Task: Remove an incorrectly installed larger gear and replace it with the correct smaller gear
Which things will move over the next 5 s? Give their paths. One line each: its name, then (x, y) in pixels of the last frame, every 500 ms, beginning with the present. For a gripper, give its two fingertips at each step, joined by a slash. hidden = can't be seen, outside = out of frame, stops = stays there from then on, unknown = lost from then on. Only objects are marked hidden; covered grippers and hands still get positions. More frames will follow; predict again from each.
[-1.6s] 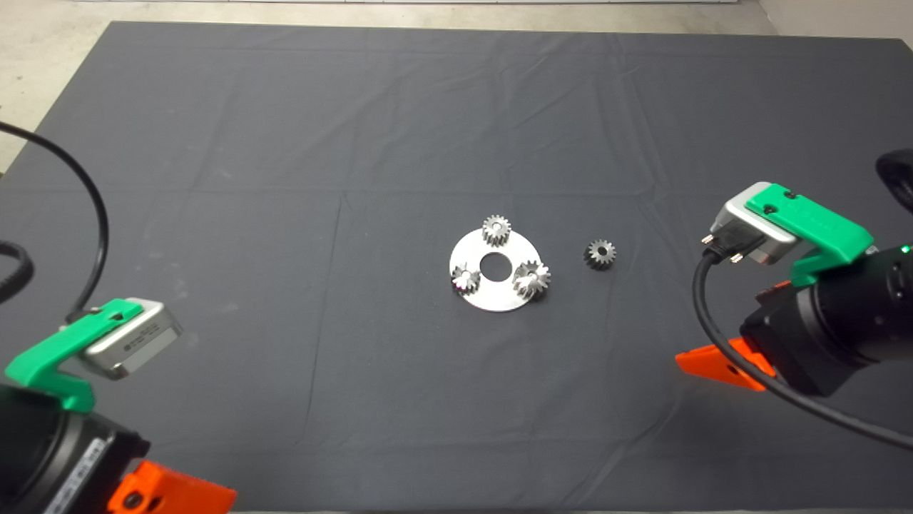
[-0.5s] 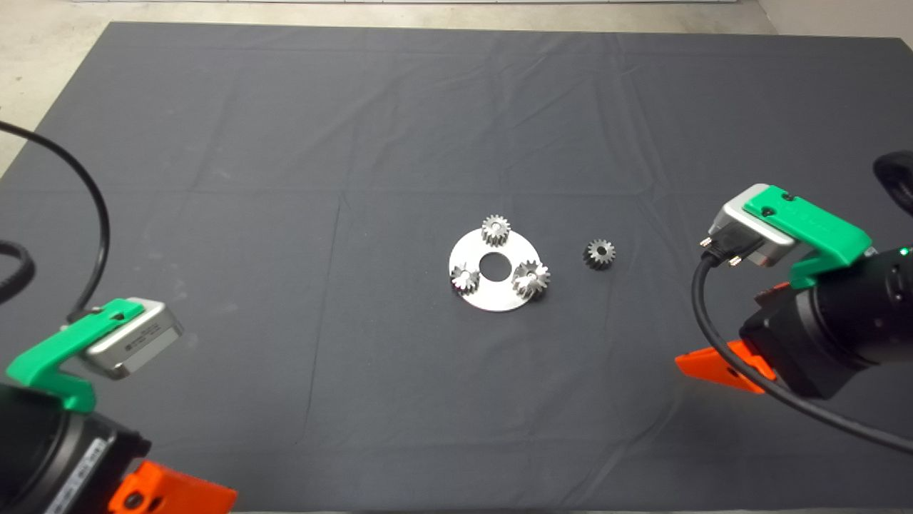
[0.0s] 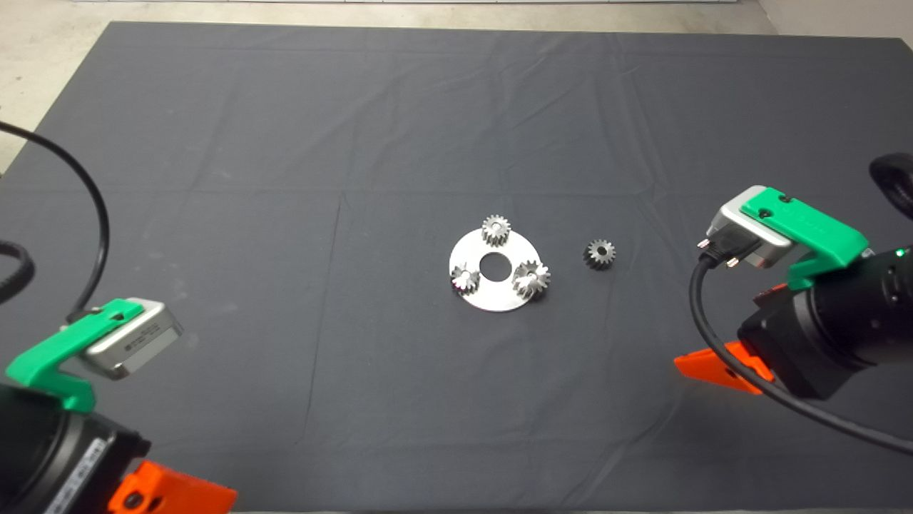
robot's right gripper: (689, 362)/(760, 308) (667, 355)/(734, 302) (618, 359)/(674, 303) (592, 339)/(648, 292) (571, 326)/(625, 285) (559, 322)/(610, 280) (545, 316)/(595, 280) (532, 308)/(582, 275) (522, 300)/(572, 269) (512, 301)/(562, 269) (515, 293)/(565, 264)

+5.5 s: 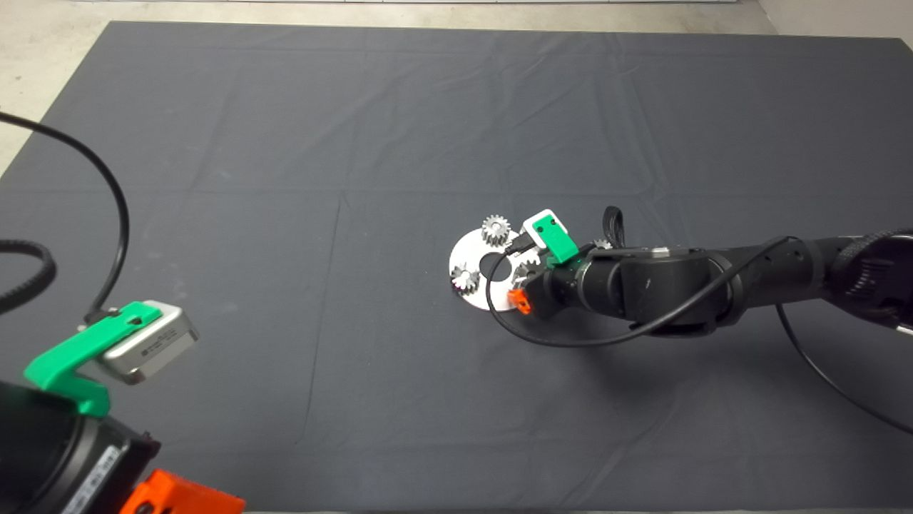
large steel gear: (531, 280) (531, 280) (531, 280) (531, 280) (531, 280) (531, 280) (531, 280) (530, 280) (525, 277) (550, 281) (586, 299)
robot's right gripper: (512, 292)/(559, 266) (508, 290)/(550, 270) (510, 287)/(546, 270) (511, 282)/(543, 268) (511, 281)/(539, 269) (512, 281)/(537, 269) (512, 280)/(537, 270) (510, 282)/(535, 271) (507, 278)/(532, 266) (533, 279)/(559, 267) (591, 302)/(620, 292)

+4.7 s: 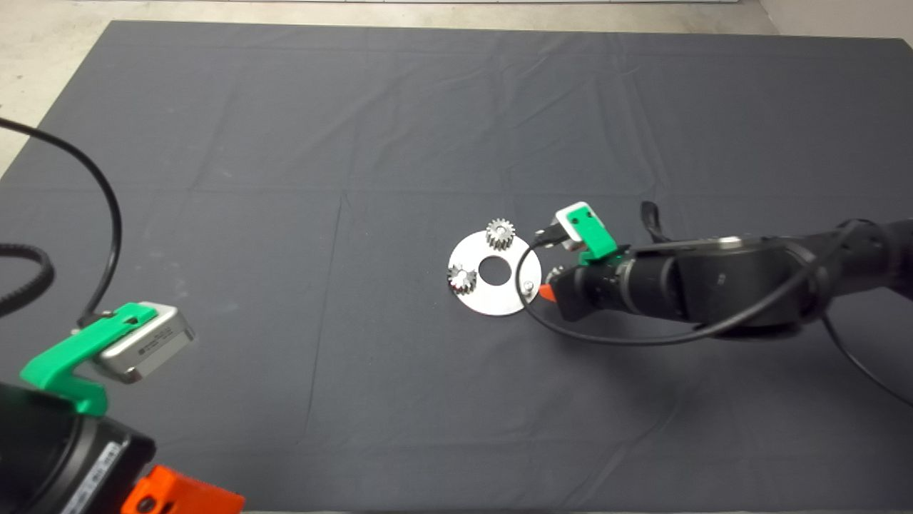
large steel gear: (562, 284) (598, 307) (626, 323) (641, 332) (639, 336) (642, 339) (643, 345) (643, 353) stops
robot's left gripper: (163, 464)/(240, 504) (163, 465)/(240, 505) (187, 464)/outside (184, 465)/outside (180, 464)/(257, 511) (177, 464)/(255, 508) stops
robot's right gripper: (546, 287)/(573, 275) (591, 311)/(619, 301) (623, 329)/(651, 320) (629, 333)/(657, 324) (628, 336)/(657, 327) (630, 338)/(658, 329) (633, 337)/(664, 328) (634, 334)/(665, 325) (630, 288)/(668, 278) (610, 265)/(654, 255) (605, 255)/(655, 244)

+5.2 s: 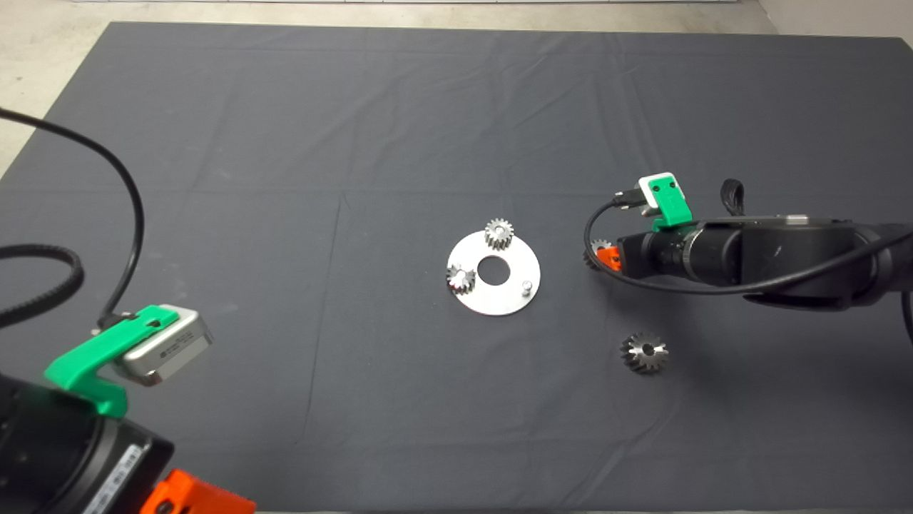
robot's right gripper: (604, 253)/(657, 242) (603, 251)/(663, 240) (600, 251)/(661, 240) (593, 251)/(650, 240) (582, 242)/(635, 235) (580, 246)/(633, 239) (579, 254)/(631, 247) (579, 258)/(627, 251) (581, 258)/(625, 250) stops

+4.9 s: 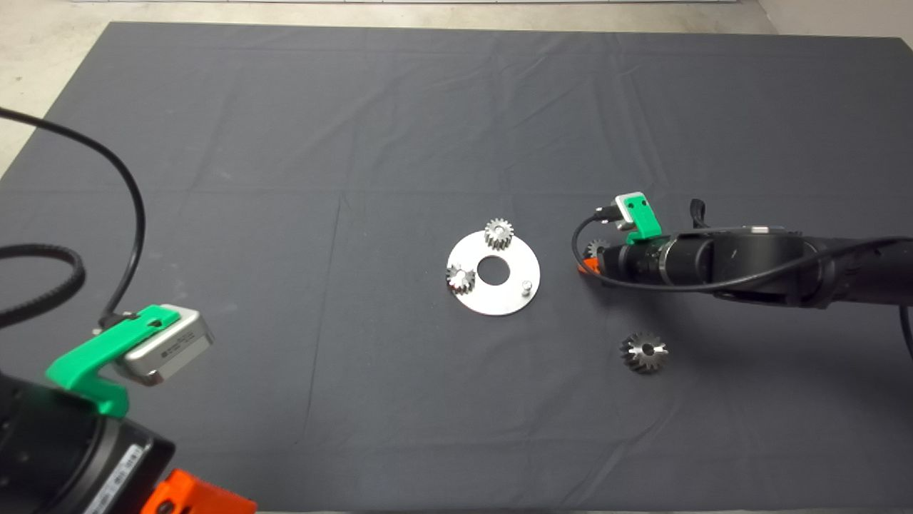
small steel gear: (598, 256) (597, 256) (596, 257) (595, 256) (593, 254) (591, 251) (575, 254) (560, 256) (545, 259) (539, 262) (538, 263)
robot's right gripper: (584, 263)/(620, 256) (579, 255)/(609, 247) (582, 258)/(608, 251) (585, 258)/(607, 252) (586, 258)/(606, 253) (584, 248)/(605, 241) (574, 254)/(596, 247) (546, 263)/(567, 254) (531, 267)/(551, 257) stops

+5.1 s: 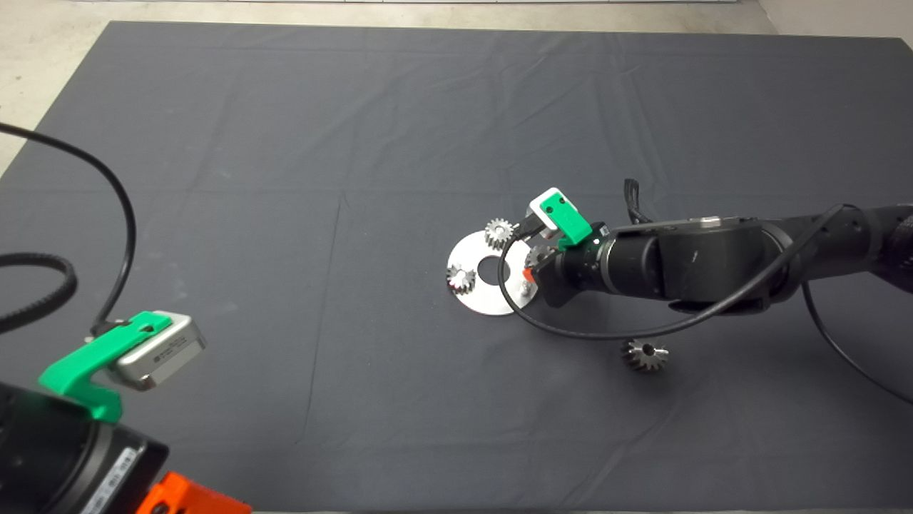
small steel gear: (538, 263) (538, 263) (536, 271) (539, 270) (539, 270) (533, 274) (526, 280) (522, 284) (526, 285) stops
robot's right gripper: (529, 270)/(548, 257) (528, 273)/(547, 259) (527, 284)/(545, 268) (530, 281)/(548, 266) (532, 280)/(550, 265) (532, 279)/(550, 265) (525, 282)/(543, 267) (512, 298)/(530, 283) (517, 297)/(535, 281) (519, 291)/(537, 276) (521, 289)/(539, 274)

